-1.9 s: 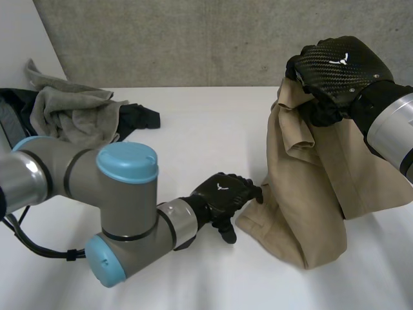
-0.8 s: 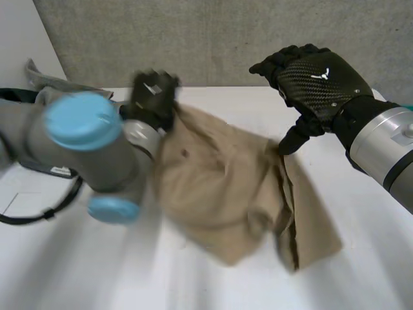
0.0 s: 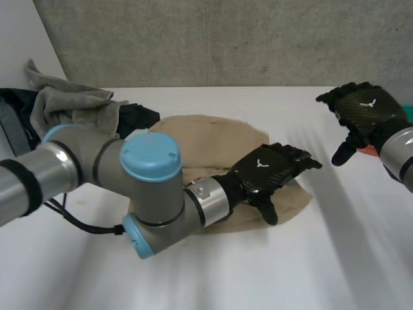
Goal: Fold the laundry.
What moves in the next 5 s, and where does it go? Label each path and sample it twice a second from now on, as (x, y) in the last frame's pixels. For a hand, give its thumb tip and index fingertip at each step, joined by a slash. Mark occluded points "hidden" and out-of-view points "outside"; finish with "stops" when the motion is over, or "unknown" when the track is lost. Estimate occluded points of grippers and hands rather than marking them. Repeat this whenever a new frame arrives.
tan shorts: (214, 176) (212, 179) (211, 179) (213, 180) (216, 180) (218, 177) (220, 177) (222, 182) (225, 187) (178, 165) (99, 125)
left robot hand: (273, 222)/(319, 166) (152, 236)/(169, 203) (147, 227)/(155, 217) (143, 237)/(154, 217) (138, 211)/(149, 190) (132, 162)/(140, 146) (130, 126)/(136, 113) (144, 140)/(151, 127) (157, 154)/(165, 141) (150, 142)/(157, 129) (128, 111)/(135, 100)
right robot hand: (336, 162)/(318, 99) (307, 221)/(277, 188) (298, 208)/(279, 188) (306, 204)/(293, 190) (312, 186)/(300, 175) (316, 159)/(304, 148) (317, 139)/(305, 129) (305, 150)/(296, 139) (294, 161)/(286, 150) (283, 164)/(274, 139) (273, 161)/(259, 114)

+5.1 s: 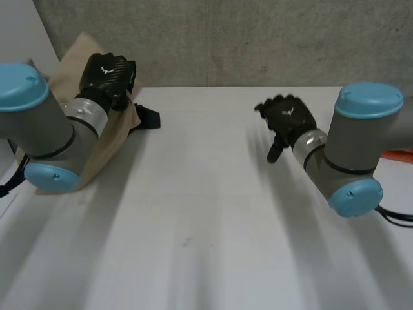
tan shorts: (83, 118) (170, 118) (195, 161) (214, 114) (233, 67) (235, 72) (226, 110) (220, 133) (222, 95) (225, 56) (227, 39)
left robot hand: (124, 105)/(130, 94) (137, 1)/(146, 0) (130, 132)/(139, 116) outside outside outside outside (161, 191)/(168, 154) outside outside outside
right robot hand: (271, 160)/(256, 108) (274, 158)/(271, 105) (277, 179)/(264, 129) outside outside outside outside (242, 121)/(230, 103) outside outside outside

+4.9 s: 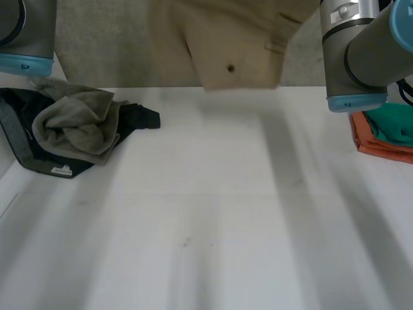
tan shorts: (227, 26) (227, 94) (226, 162) (226, 203) (226, 203) (222, 202) (211, 201) (204, 200) stops
left robot hand: outside outside outside (141, 207)/(166, 172) (153, 187)/(168, 166) (148, 175)/(159, 161) (129, 183)/(141, 164) (121, 188)/(132, 171) (111, 186)/(120, 174) (101, 204)/(117, 185) (125, 247)/(138, 231)
right robot hand: outside outside outside (313, 236)/(295, 220) (312, 236)/(294, 220) (309, 236)/(293, 220) (301, 237)/(285, 220) (296, 239)/(280, 221) (295, 241)/(280, 223) (293, 240)/(279, 223) (296, 237)/(281, 220)

